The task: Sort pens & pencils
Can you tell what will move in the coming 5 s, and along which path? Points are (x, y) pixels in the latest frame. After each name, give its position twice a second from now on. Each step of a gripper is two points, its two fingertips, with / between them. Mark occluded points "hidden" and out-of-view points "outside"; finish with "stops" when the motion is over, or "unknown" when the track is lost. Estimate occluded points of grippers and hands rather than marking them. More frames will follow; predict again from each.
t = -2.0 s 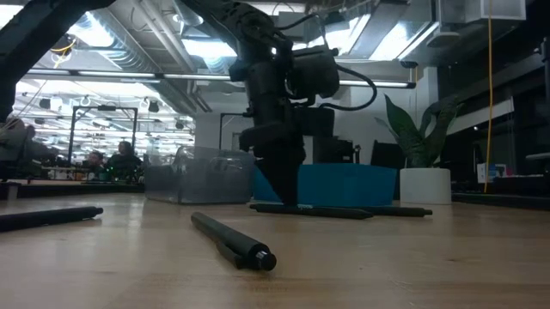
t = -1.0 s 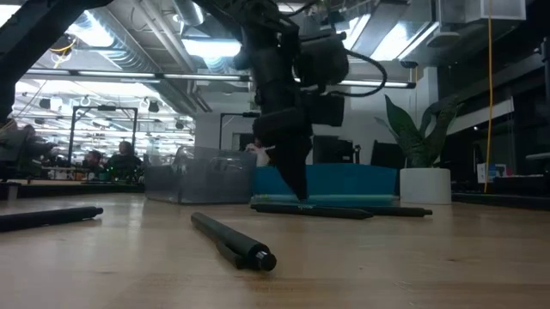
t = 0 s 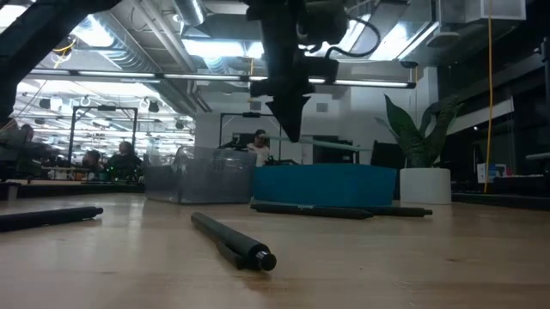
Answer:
light green pen: (318, 143) (315, 142) (311, 162) hidden hidden hidden hidden hidden hidden hidden hidden
robot's left gripper: (296, 140)/(295, 140) (297, 140)/(297, 141) (303, 160)/(303, 160) (303, 166)/(303, 166) (305, 166)/(304, 166) (307, 165)/(305, 167) (302, 155)/(300, 157) (269, 115)/(266, 116) (216, 55)/(211, 52) outside (74, 11)/(74, 7)

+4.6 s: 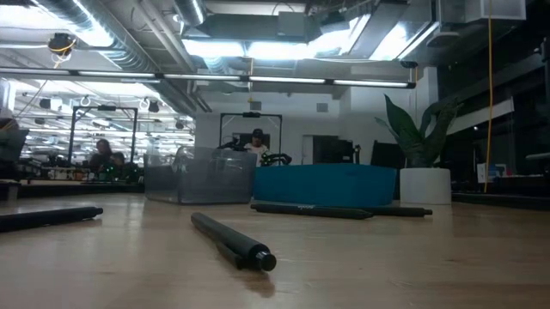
black pen: (373, 210) (373, 210) (373, 210) (373, 210) (373, 210) (372, 210) (365, 210) (357, 210) (354, 209) (352, 209) (332, 180)
robot's left gripper: outside (67, 23)/(67, 20) (71, 35)/(72, 32) (82, 40)/(83, 37) (89, 44)/(90, 42) (84, 43)/(85, 41) stops
robot's right gripper: outside outside outside (378, 90)/(375, 97) (380, 151)/(378, 155) (384, 180)/(379, 181) (384, 211)/(378, 210) (373, 210)/(368, 209) (377, 219)/(371, 219) (374, 221)/(373, 220) (355, 197)/(354, 197)

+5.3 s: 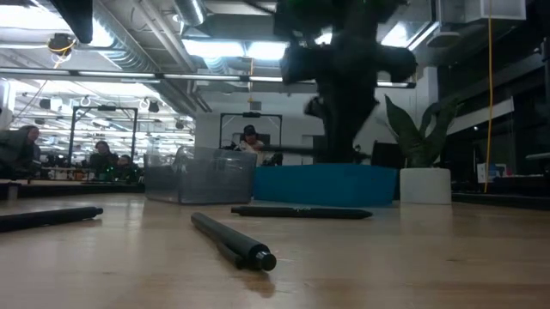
black pen: (313, 152) (275, 120) (243, 94) (235, 88) (227, 82) (221, 71) (217, 57) (214, 50) (212, 47) (211, 44) (210, 41)
robot's left gripper: (85, 43)/(86, 41) (86, 43)/(87, 41) (88, 44)/(89, 42) (115, 42)/(116, 41) (155, 41)/(155, 40) (157, 43)/(159, 42) (175, 55)/(177, 52) (178, 50)/(180, 47) (182, 44)/(183, 41) (192, 37)/(193, 35) (199, 39)/(200, 37)
robot's right gripper: (336, 164)/(335, 165) (296, 110)/(295, 110) (256, 102)/(256, 103) (242, 99)/(242, 100) (231, 84)/(231, 85) (230, 82)/(230, 83) (230, 70)/(231, 71) (221, 59)/(222, 60) (221, 59)/(222, 60) (215, 49)/(215, 51) (214, 49)/(215, 50)

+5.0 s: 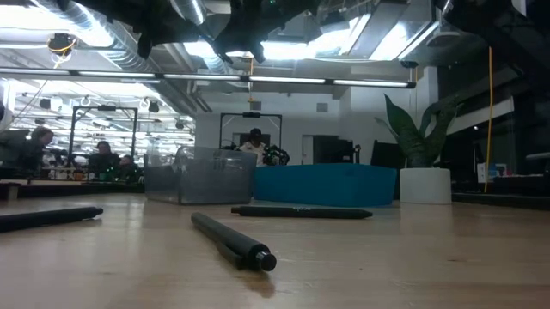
robot's left gripper: (199, 39)/(200, 37) (201, 33)/(202, 31) (200, 36)/(201, 33) (200, 40)/(201, 38) (202, 36)/(203, 33) (202, 36)/(203, 33) (206, 37)/(207, 34) (207, 32)/(208, 28) (205, 35)/(206, 29) (205, 38)/(206, 32) (204, 43)/(205, 36)

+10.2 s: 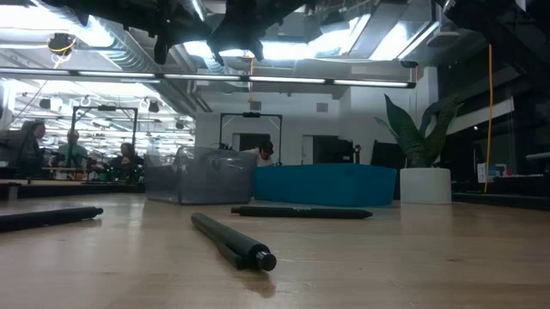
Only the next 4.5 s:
black pen: (206, 39) (206, 39) (206, 39) (208, 43) (206, 49) (192, 59) (181, 58) (184, 82) (188, 118) (193, 149)
robot's left gripper: (211, 37)/(212, 35) (211, 36)/(212, 33) (211, 36)/(212, 34) (211, 38)/(212, 36) (210, 41)/(211, 39) (202, 61)/(203, 58) (178, 59)/(180, 57) (193, 92)/(196, 90) (186, 127)/(189, 126) (196, 154)/(199, 153)
robot's right gripper: (206, 40)/(207, 43) (205, 39)/(207, 44) (205, 39)/(208, 44) (212, 46)/(214, 52) (225, 63)/(228, 67) (238, 74)/(240, 78) (253, 87)/(255, 90) (276, 101)/(278, 103) (297, 111)/(299, 113) (300, 112)/(302, 115)

